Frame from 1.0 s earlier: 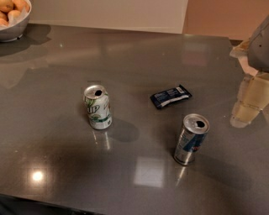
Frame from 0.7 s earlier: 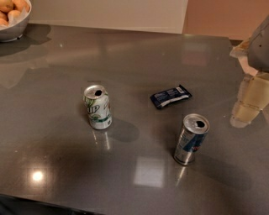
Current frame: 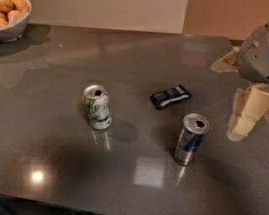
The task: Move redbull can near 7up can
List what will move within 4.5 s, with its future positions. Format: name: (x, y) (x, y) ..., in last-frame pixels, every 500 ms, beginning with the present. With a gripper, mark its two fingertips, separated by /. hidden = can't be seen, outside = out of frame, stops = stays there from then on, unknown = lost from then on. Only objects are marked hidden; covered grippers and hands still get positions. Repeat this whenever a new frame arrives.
blue and silver Red Bull can: (191, 139) (191, 139) (191, 139) (191, 139) (187, 137) (175, 131) (153, 121) (136, 118) (124, 119) (119, 119)
robot gripper: (211, 68)/(232, 139) (197, 81)/(224, 155) (187, 92)/(216, 169) (185, 108)/(200, 157) (182, 112)/(190, 144) (171, 106)/(177, 135) (150, 95)/(153, 123) (134, 93)/(133, 121) (121, 95)/(119, 121) (116, 97)/(114, 122)

